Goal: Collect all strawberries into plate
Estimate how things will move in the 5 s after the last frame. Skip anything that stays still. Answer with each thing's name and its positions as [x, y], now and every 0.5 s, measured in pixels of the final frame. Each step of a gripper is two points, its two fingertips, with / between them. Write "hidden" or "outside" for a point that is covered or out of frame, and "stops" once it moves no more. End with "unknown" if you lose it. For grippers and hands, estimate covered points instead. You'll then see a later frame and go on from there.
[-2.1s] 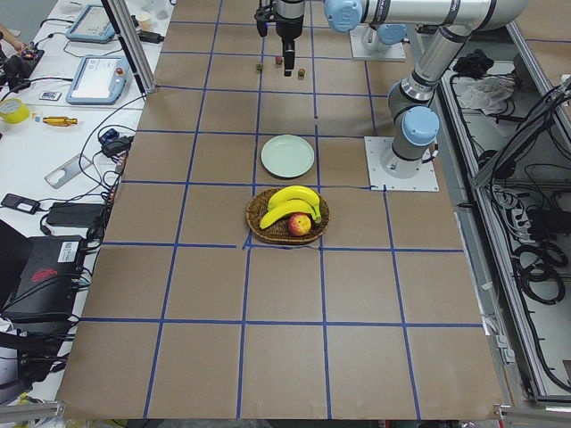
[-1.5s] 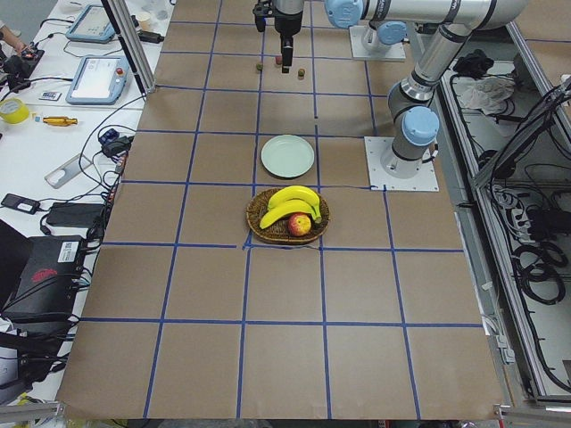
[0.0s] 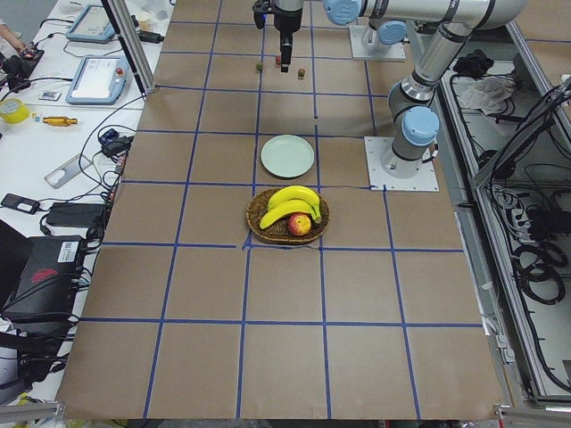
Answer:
red strawberry: [278, 61] [278, 61] [278, 61] [278, 61] [277, 59] [275, 57] [271, 56] [274, 72] [279, 91] [278, 95] [277, 97]
left gripper: outside [269, 42]/[285, 41] [271, 49]/[284, 48] [275, 61]/[283, 61] [273, 60]/[281, 60] [271, 58]/[279, 58] [268, 57]/[275, 57] [271, 73]/[278, 73] [275, 91]/[283, 91] [269, 85]/[282, 84] [262, 74]/[280, 74]

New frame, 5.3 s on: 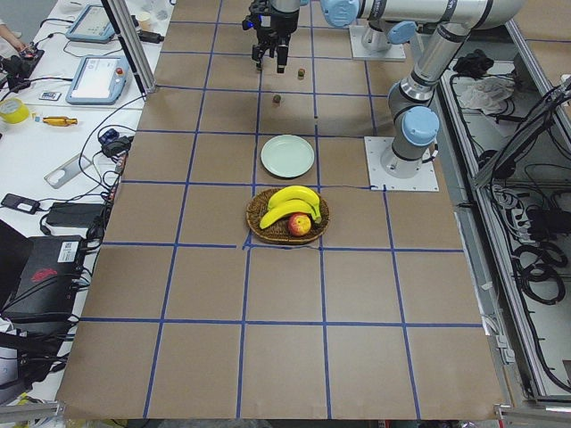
left gripper: [258, 68]/[278, 67] [254, 66]/[273, 65] [253, 66]/[270, 65] [255, 67]/[267, 67] [256, 68]/[264, 69] [255, 67]/[264, 67] [252, 65]/[265, 63] [249, 62]/[266, 58] [250, 62]/[265, 59] [252, 63]/[263, 61] [254, 64]/[262, 63]

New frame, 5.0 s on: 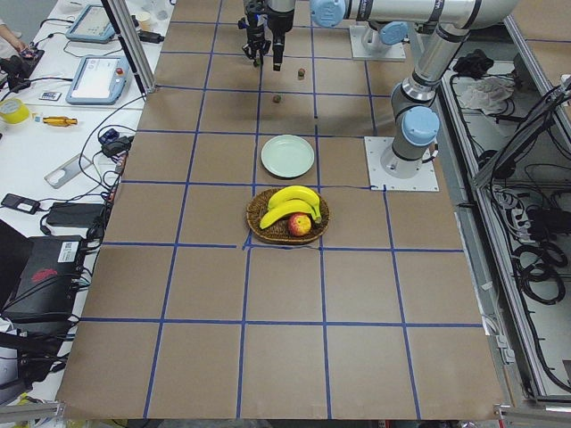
red strawberry: [256, 62] [263, 71] [270, 79] [276, 91] [281, 105] [289, 116] stops
left gripper: [254, 64]/[261, 63] [261, 73]/[269, 72] [268, 81]/[276, 80] [271, 91]/[281, 89] [272, 102]/[285, 99] [268, 97]/[285, 92] [271, 84]/[289, 78] [281, 75]/[298, 66] [290, 66]/[306, 55] [292, 71]/[307, 61] [292, 76]/[306, 69]

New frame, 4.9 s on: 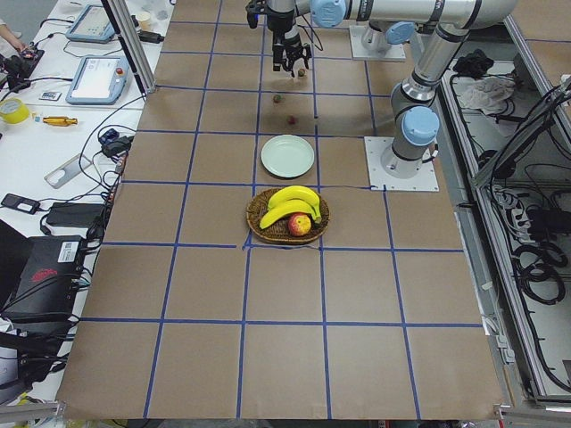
red strawberry: [302, 72] [294, 72] [287, 72] [281, 75] [280, 91] [279, 104] [277, 117] stops
left gripper: [293, 76]/[308, 69] [287, 75]/[300, 70] [282, 73]/[293, 71] [277, 75]/[286, 75] [277, 91]/[286, 91] [274, 92]/[285, 90] [269, 79]/[284, 74] [274, 49]/[285, 46] [280, 21]/[286, 21] outside outside
right gripper: [277, 70]/[278, 64] [277, 70]/[278, 64] [277, 70]/[278, 64] [277, 70]/[278, 64] [277, 70]/[278, 64] [277, 73]/[279, 66] [278, 77]/[280, 70] [280, 94]/[281, 87] [280, 113]/[280, 106] [270, 126]/[270, 119] [271, 127]/[272, 120]

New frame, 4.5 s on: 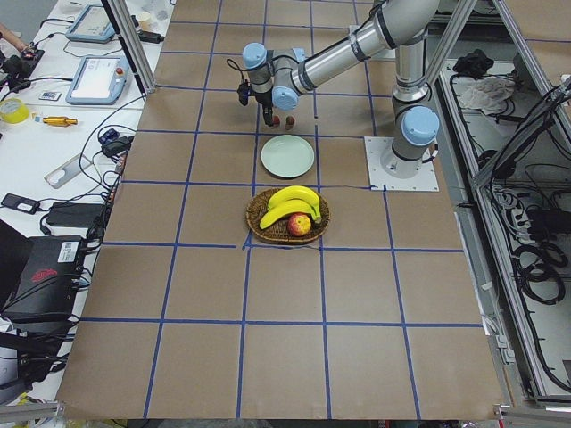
red strawberry: [276, 120] [276, 120] [276, 120] [276, 120] [275, 119] [276, 121] [283, 136] [290, 150] [296, 161] [296, 166] [293, 167]
right gripper: [269, 126]/[270, 119] [271, 127]/[272, 119] [273, 128]/[274, 120] [274, 129]/[274, 121] [273, 125]/[274, 119] [275, 126]/[276, 120] [283, 140]/[285, 135] [288, 150]/[290, 145] [285, 149]/[287, 143] [287, 139]/[289, 133] [290, 128]/[292, 121]

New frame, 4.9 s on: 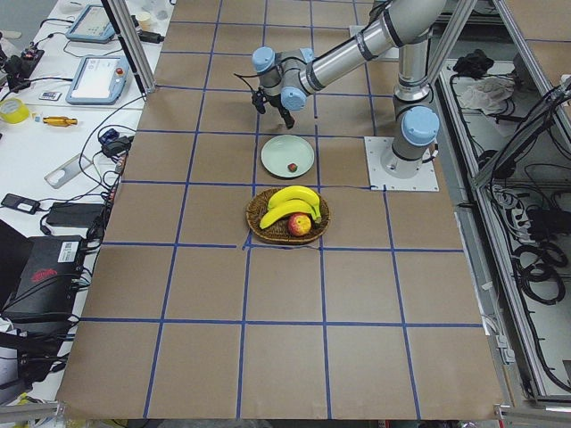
red strawberry: [291, 119] [291, 119] [289, 119] [288, 127] [287, 139] [282, 148] [270, 149] stops
right gripper: [290, 128]/[292, 120] [290, 129]/[292, 121] [289, 125]/[290, 119] [287, 132]/[290, 127] [286, 143]/[289, 139] [284, 148]/[288, 144] [280, 134]/[282, 128] [277, 120]/[278, 113] [275, 112]/[277, 105] stops

